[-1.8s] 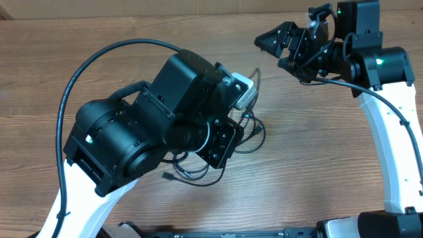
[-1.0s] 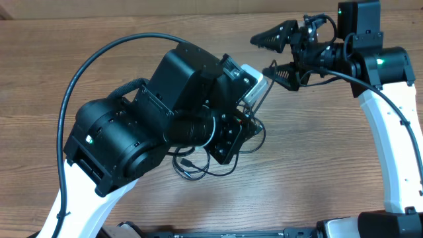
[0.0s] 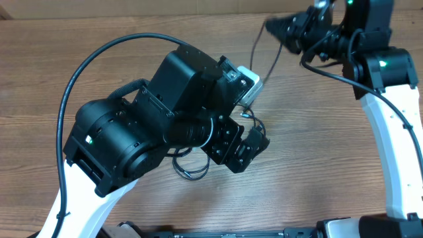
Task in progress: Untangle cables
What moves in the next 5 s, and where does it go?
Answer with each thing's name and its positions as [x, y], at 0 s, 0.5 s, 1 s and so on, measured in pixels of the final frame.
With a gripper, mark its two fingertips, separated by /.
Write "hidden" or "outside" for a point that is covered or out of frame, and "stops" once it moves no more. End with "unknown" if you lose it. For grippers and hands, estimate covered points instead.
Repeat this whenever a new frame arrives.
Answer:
thin black cable: [261, 73] [302, 60] [344, 48] [342, 41] [371, 61] [378, 72] [374, 78] [369, 80] [366, 81] [362, 91] [357, 103]
thick black USB cable: [242, 114] [245, 112] [249, 109] stops
robot's left gripper: [227, 112]/[263, 141] [225, 114]/[262, 143] [224, 113]/[261, 141] [223, 113]/[261, 141] [224, 114]/[261, 141] [224, 114]/[261, 141] [224, 115]/[261, 142] [223, 116]/[260, 143] [218, 116]/[258, 138] [216, 119]/[256, 140] [219, 114]/[258, 133]
robot's right gripper: [269, 24]/[269, 24] outside outside outside outside [412, 28]/outside [409, 45]/outside [378, 48]/[400, 73] [381, 56]/[405, 81] [392, 1]/[411, 25] [387, 26]/[414, 49]

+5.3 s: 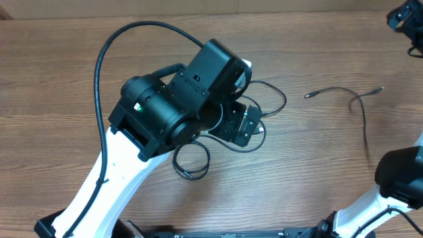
thin black cable: [354, 111] [364, 126] [364, 126] [364, 126] [364, 126] [364, 126] [364, 126] [364, 126] [362, 122] [358, 95] [362, 43]
robot's left gripper: [207, 103]/[249, 120] [206, 88]/[249, 104] [200, 96]/[244, 109] [199, 98]/[243, 109] [199, 97]/[243, 107] [192, 89]/[237, 99] [190, 87]/[235, 97] [190, 86]/[236, 95] stops
robot's right gripper: [391, 16]/[419, 38] [376, 18]/[401, 39] [386, 60]/[404, 93] [402, 66]/[413, 101] [399, 79]/[402, 114] [387, 100]/[379, 127] [382, 110]/[368, 132] [372, 121]/[361, 140] [368, 126]/[364, 134] [369, 113]/[369, 113] [391, 43]/[391, 43]

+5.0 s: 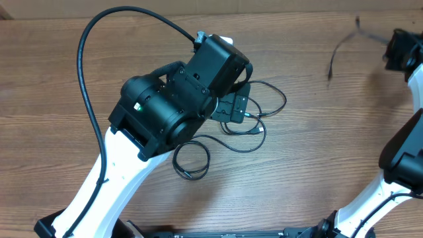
thin black cable: [362, 43] [342, 20] [341, 36] [342, 36] [343, 36] [344, 36] [344, 36] [344, 36] [343, 36] [340, 32] [338, 28]
robot's right gripper: [391, 43]/[391, 43] [369, 0]/[365, 23] [370, 31]/[371, 62] [366, 41]/[373, 68] outside/[401, 13] outside/[391, 19] [359, 15]/[369, 35] [347, 35]/[356, 52] [346, 36]/[351, 46] [352, 29]/[354, 34] [359, 14]/[360, 15]

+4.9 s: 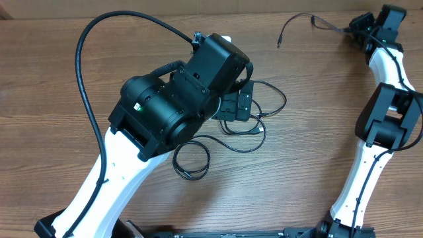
robot's left gripper: [195, 87]/[241, 92] [195, 88]/[240, 92] [191, 92]/[237, 97] [157, 93]/[201, 85] [117, 86]/[158, 70] [73, 88]/[112, 66] [82, 87]/[121, 66] stops
robot's right gripper: [357, 19]/[358, 20] outside/[375, 22] [362, 10]/[372, 35] [360, 6]/[369, 35] [282, 34]/[310, 55] [222, 73]/[252, 80] [225, 85]/[246, 90] [225, 97]/[239, 101] [221, 99]/[234, 102] [220, 100]/[233, 103] [219, 100]/[226, 102]

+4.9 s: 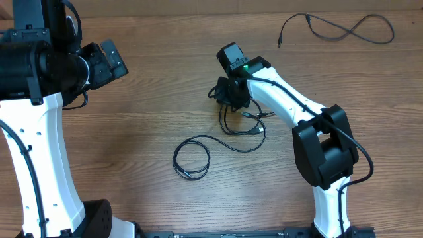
thick black USB cable: [249, 110] [248, 110] [248, 110] [247, 111] [237, 97] [223, 70] [260, 63] [297, 56] [316, 52] [322, 51] [328, 51]
coiled black cable with silver plugs: [213, 151] [213, 151] [213, 151] [213, 151] [210, 148] [200, 138] stops
robot's right gripper: [220, 101]/[227, 103] [222, 102]/[229, 104] [223, 102]/[229, 104] [225, 104]/[225, 104] [227, 85]/[227, 85] [230, 47]/[230, 47] [236, 29]/[236, 29] [296, 6]/[296, 6] outside outside outside

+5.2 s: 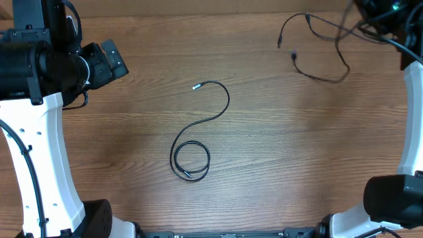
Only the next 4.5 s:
thick black USB cable: [330, 50] [339, 61] [348, 72] [347, 85] [331, 104] [321, 121] stops
robot's right gripper: outside [363, 31]/[363, 31] [373, 39]/[373, 39] [375, 45]/[375, 46] [358, 49]/[371, 61] [335, 68]/[352, 84] [290, 93]/[313, 103] [289, 104]/[303, 109] [286, 103]/[297, 107] [288, 104]/[297, 106]

